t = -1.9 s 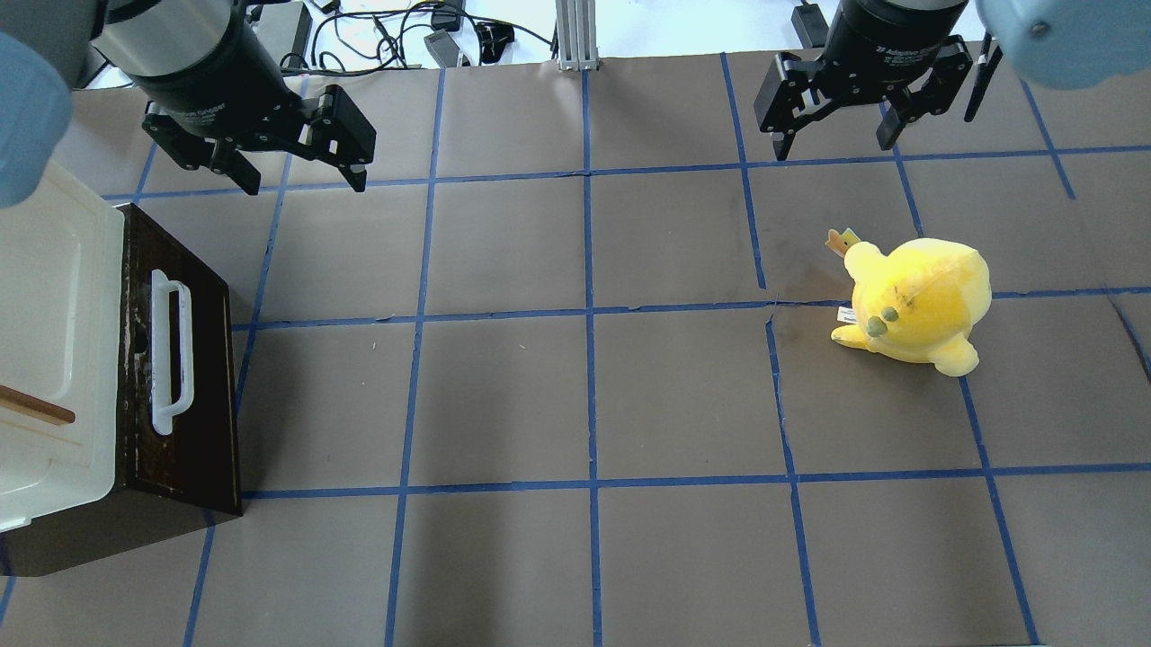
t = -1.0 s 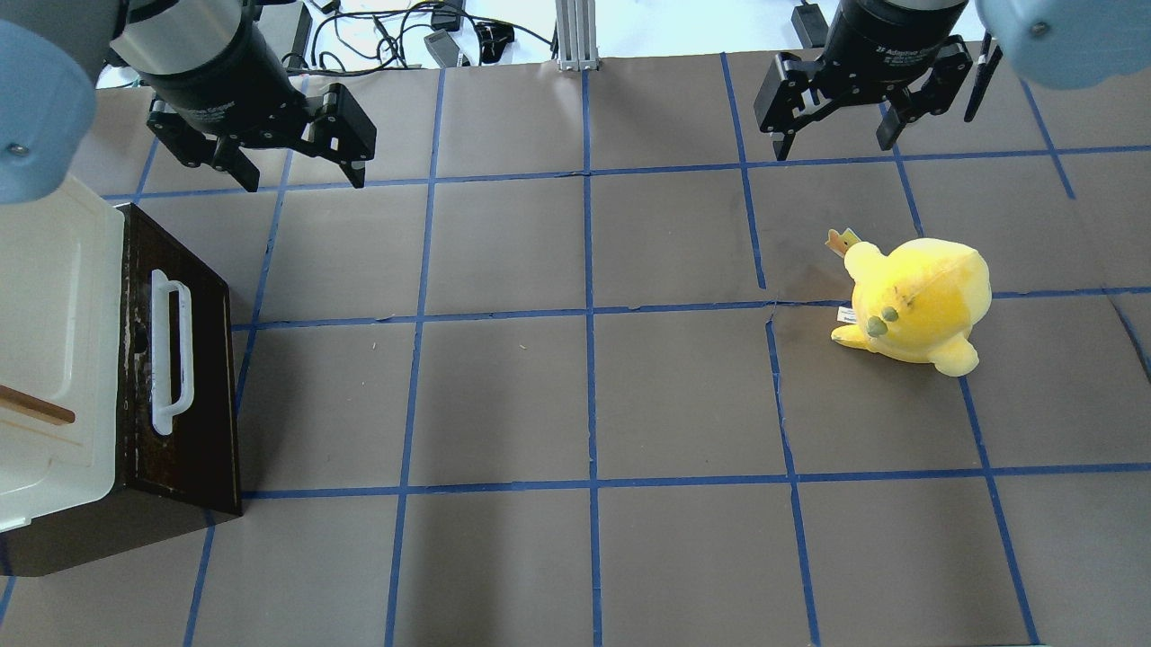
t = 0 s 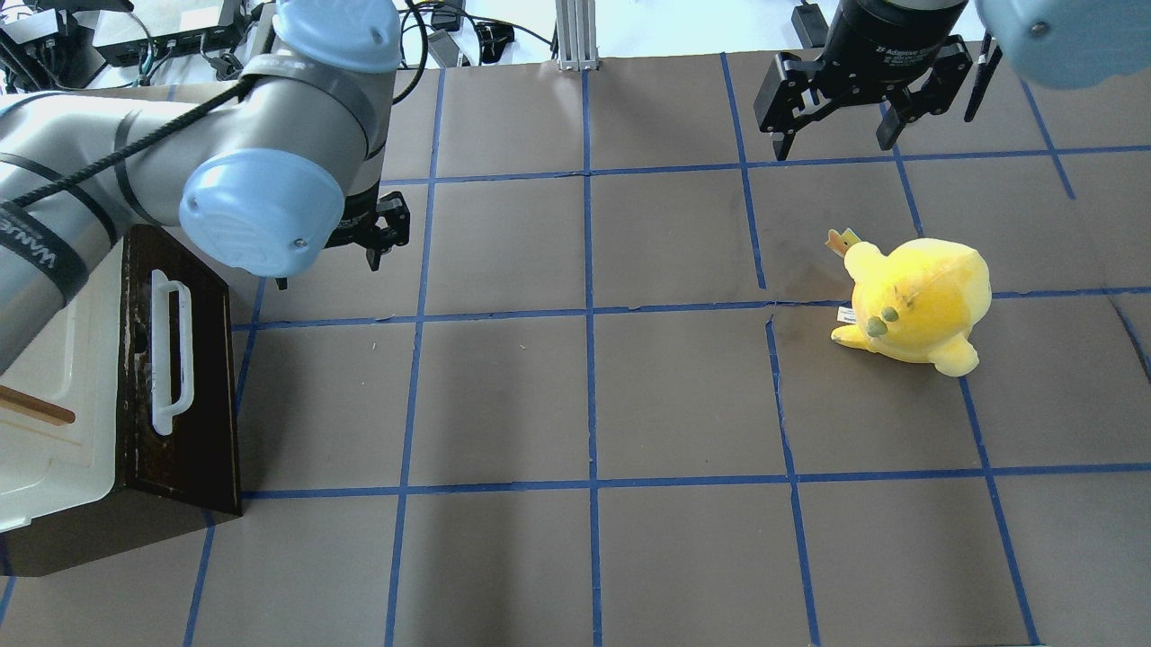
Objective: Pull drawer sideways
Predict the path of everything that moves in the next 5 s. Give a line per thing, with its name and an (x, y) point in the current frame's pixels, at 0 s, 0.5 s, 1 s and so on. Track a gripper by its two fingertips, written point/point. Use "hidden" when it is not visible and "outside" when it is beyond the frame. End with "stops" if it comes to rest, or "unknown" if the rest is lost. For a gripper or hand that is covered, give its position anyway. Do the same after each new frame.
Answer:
robot's left gripper: (286, 282)/(368, 264) (222, 293)/(301, 302) (203, 305)/(272, 327) (185, 317)/(253, 340) (171, 319)/(240, 342) (167, 314)/(236, 338) (167, 313)/(235, 338) (165, 308)/(231, 335) (166, 312)/(229, 337) (155, 317)/(217, 342) (156, 322)/(211, 343)

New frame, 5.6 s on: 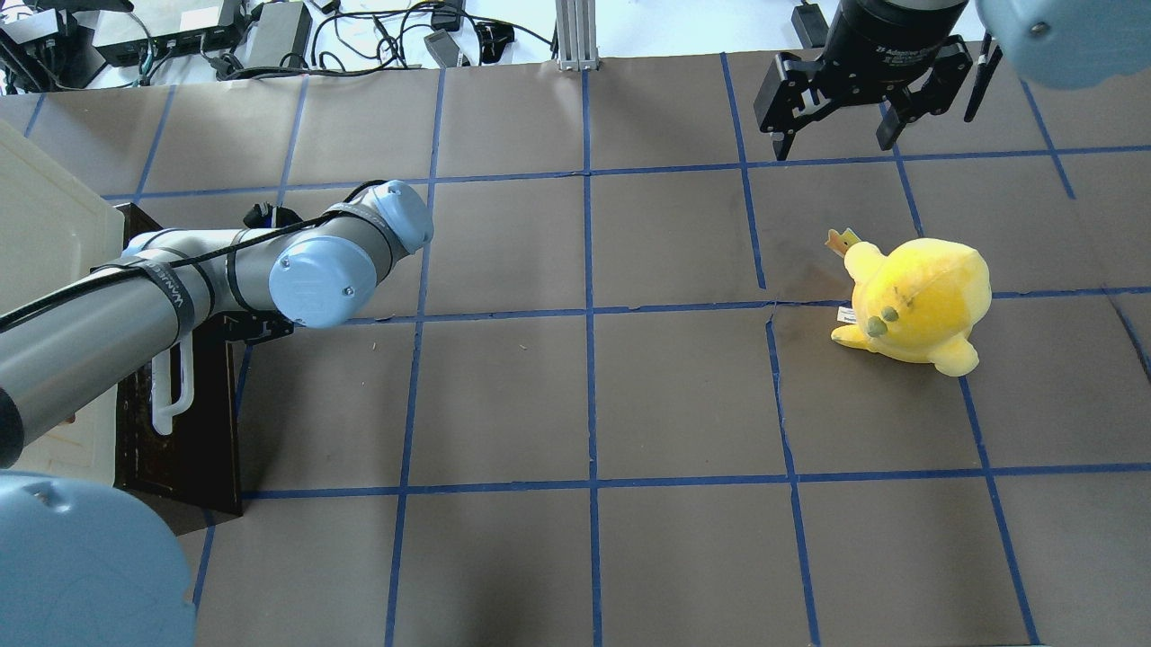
robot's left gripper: (162, 328)/(203, 343) (165, 329)/(200, 342) (167, 329)/(198, 341) (166, 329)/(195, 340) (166, 328)/(192, 339) (167, 329)/(191, 338) (169, 329)/(189, 337) (171, 329)/(186, 335) (173, 328)/(187, 334) (179, 321)/(194, 327) (199, 312)/(213, 318)

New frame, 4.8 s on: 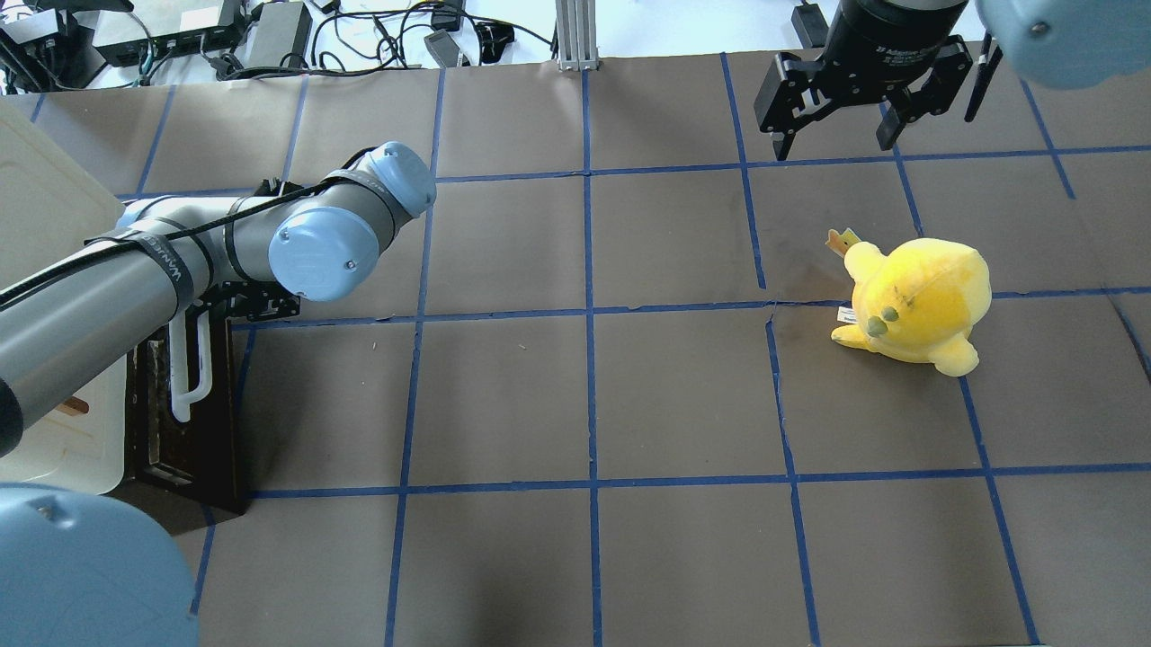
dark wooden drawer with white handle: (124, 359) (139, 358) (154, 355) (164, 352) (180, 349) (185, 349) (189, 349) (192, 349) (196, 348) stops
robot's left gripper: (191, 315)/(206, 321) (203, 310)/(217, 316) (228, 311)/(242, 317) (241, 304)/(255, 310) (256, 299)/(270, 305) (265, 299)/(279, 305) (266, 298)/(280, 304) (273, 301)/(287, 306) (276, 296)/(290, 301) (280, 293)/(294, 298) (261, 278)/(316, 302)

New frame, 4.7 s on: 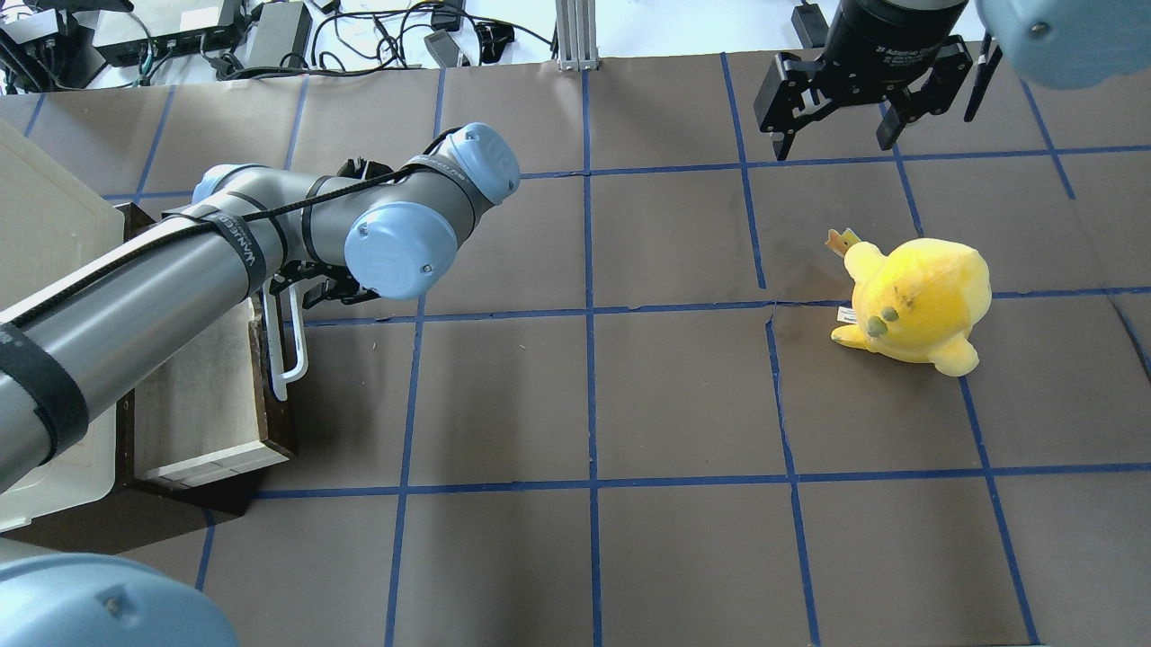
robot's left gripper: (278, 291)/(298, 300) (254, 267)/(321, 296) (273, 225)/(354, 247) (280, 192)/(374, 199) (255, 191)/(353, 192) (253, 212)/(349, 214) (237, 215)/(336, 218) stops

